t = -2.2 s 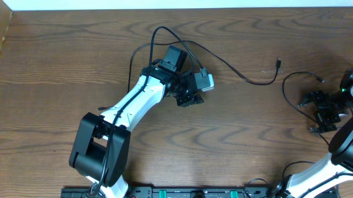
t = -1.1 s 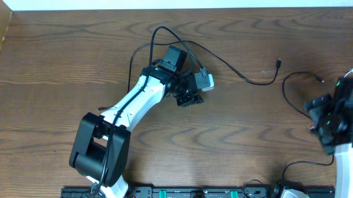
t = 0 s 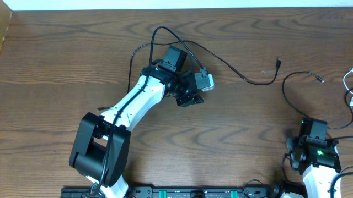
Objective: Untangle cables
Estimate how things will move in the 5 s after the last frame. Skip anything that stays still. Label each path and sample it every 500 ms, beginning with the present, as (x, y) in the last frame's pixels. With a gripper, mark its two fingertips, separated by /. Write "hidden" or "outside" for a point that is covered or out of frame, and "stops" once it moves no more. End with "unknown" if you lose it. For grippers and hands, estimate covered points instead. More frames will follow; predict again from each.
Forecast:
black USB cable: (313, 118) (316, 114) (316, 113) (317, 112) stops
robot's left gripper: (201, 89)/(203, 101) (200, 89)/(203, 102) (200, 90)/(202, 102) (200, 90)/(202, 102) (200, 90)/(202, 102) (200, 90)/(202, 102) (200, 90)/(202, 102) (200, 90)/(202, 102) (191, 70)/(195, 82) (169, 55)/(178, 63) (153, 61)/(165, 63)
robot's right gripper: (299, 151)/(299, 151) (341, 100)/(341, 100) outside outside (352, 76)/outside (328, 86)/(342, 109) (303, 89)/(324, 107) (311, 77)/(335, 96) (266, 77)/(295, 84) (254, 66)/(286, 66) (229, 73)/(254, 63)

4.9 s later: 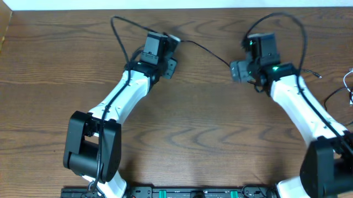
black USB cable: (318, 111) (318, 111) (318, 111) (318, 111) (318, 111) (318, 111) (317, 111) (317, 110) (317, 107) (317, 104) (315, 99)
robot's left gripper: (160, 58)/(171, 63) (142, 61)/(154, 58) (142, 61)/(154, 58) (142, 61)/(154, 58) (142, 62)/(154, 59) (142, 64)/(154, 61) stops
robot's right gripper: (233, 68)/(260, 61) (226, 84)/(244, 70) (236, 78)/(236, 78) outside outside outside (318, 84)/(339, 101) (323, 107)/(340, 135) (313, 115)/(327, 140) (306, 134)/(311, 141) (329, 112)/(329, 112)

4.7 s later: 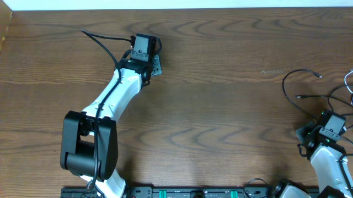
black USB cable: (317, 103) (314, 96) (314, 88) stops
robot's left gripper: (141, 64)/(153, 63) (141, 64)/(153, 63) (141, 64)/(153, 63) (141, 65)/(153, 64) (140, 65)/(154, 64) (135, 55)/(150, 54) (73, 52)/(97, 45) outside/(27, 103) outside outside outside
robot's right gripper: (311, 134)/(311, 134) outside outside outside outside outside outside outside outside outside outside

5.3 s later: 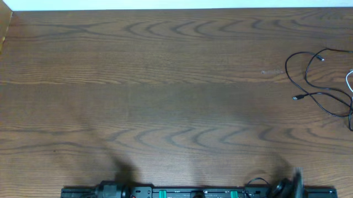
robot's left gripper: outside outside outside outside outside outside outside (63, 146)/(101, 141) (116, 115)/(144, 121) (115, 114)/(144, 121) (113, 114)/(141, 120)
robot's right gripper: (303, 167)/outside (287, 116)/(329, 112) (281, 113)/(314, 110) (283, 114)/(314, 116) stops

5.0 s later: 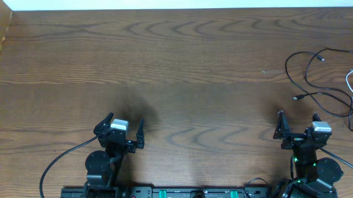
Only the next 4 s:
robot's right gripper: (282, 113)/(312, 115) (282, 113)/(312, 115) (254, 115)/(283, 109) (257, 113)/(288, 110) stops

